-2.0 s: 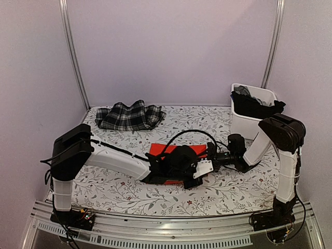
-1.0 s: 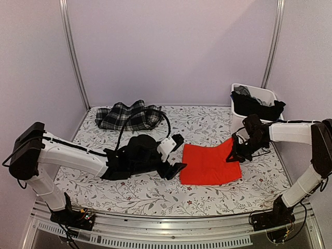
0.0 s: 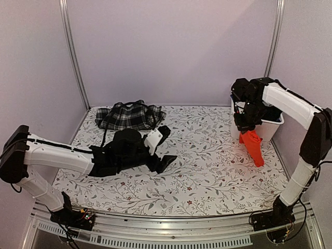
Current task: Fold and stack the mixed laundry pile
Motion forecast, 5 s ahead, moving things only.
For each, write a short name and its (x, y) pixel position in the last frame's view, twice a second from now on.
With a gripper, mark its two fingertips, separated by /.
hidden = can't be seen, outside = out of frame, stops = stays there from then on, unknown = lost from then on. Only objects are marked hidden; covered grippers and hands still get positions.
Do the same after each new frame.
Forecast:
red t-shirt: (252, 146) (216, 155) (188, 162) (187, 163) (180, 167) (172, 171) stops
left gripper: (177, 157)/(169, 156) (159, 144)/(153, 146) (153, 142)/(149, 144) (172, 163)/(170, 160) (160, 161)/(159, 158) (148, 159)/(147, 156) (149, 155)/(149, 153) (153, 150)/(153, 148) (156, 148)/(156, 145) (157, 146)/(157, 144) (154, 147)/(154, 145)
right gripper: (242, 133)/(245, 132) (191, 143)/(198, 144) (162, 151)/(171, 152) (195, 153)/(201, 154) (199, 155)/(203, 156) (202, 156)/(205, 157) (202, 156)/(205, 157) (201, 149)/(205, 150) (201, 156)/(204, 158) (202, 161)/(204, 162) (202, 159)/(204, 161)

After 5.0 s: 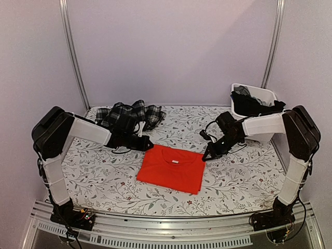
red t-shirt: (172, 169) (172, 169) (172, 168) (174, 164) (174, 163) (174, 163) (174, 163) (175, 163) (174, 163) (169, 163) (167, 163)
left gripper: (154, 147)/(154, 145) (154, 148)/(154, 146) (149, 144)/(149, 142) (151, 144)/(151, 142) (144, 140)/(144, 138) (129, 137)/(125, 135) (128, 147)/(120, 151) (129, 155)/(117, 164) (138, 155)/(129, 165) (141, 154)/(138, 163) (142, 155)/(140, 158)
right gripper: (202, 159)/(204, 161) (202, 158)/(204, 159) (203, 157)/(205, 158) (202, 152)/(205, 154) (191, 147)/(197, 151) (157, 166)/(167, 171) (151, 174)/(161, 180) (146, 178)/(157, 186) (146, 165)/(158, 175) (141, 163)/(153, 173) (137, 167)/(152, 174)

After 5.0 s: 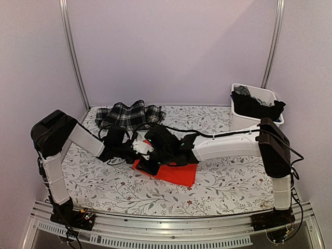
red t-shirt: (167, 163) (160, 149) (160, 130) (155, 116) (147, 110) (139, 110) (130, 114) (122, 112) (120, 114) stops
black and white plaid garment: (130, 117) (130, 117) (130, 117) (130, 117) (130, 117) (129, 117) (126, 117) (123, 116) stops
left gripper: (142, 155)/(140, 158) (147, 139)/(147, 137) (148, 118)/(150, 115) (146, 104)/(147, 101) (136, 98)/(138, 95) (125, 100)/(126, 97) (113, 108)/(114, 105) (106, 108)/(107, 104) (110, 108)/(109, 104) (119, 101)/(118, 95) (117, 95)/(116, 89)
right gripper: (137, 167)/(151, 174) (168, 157)/(182, 167) (179, 155)/(193, 166) (181, 157)/(195, 167) (181, 158)/(194, 169) (180, 161)/(194, 170) (179, 161)/(193, 171) (177, 161)/(191, 171) (180, 158)/(193, 167) (189, 145)/(201, 155) (211, 120)/(221, 131)

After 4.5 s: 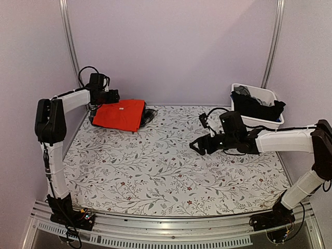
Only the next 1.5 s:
left gripper: (119, 100)/(119, 95) (116, 95)/(116, 89) (114, 90)/(113, 83) (117, 96)/(118, 89)
right gripper: (189, 145)/(201, 155) (213, 118)/(222, 129) (236, 92)/(243, 104) (255, 78)/(258, 88)

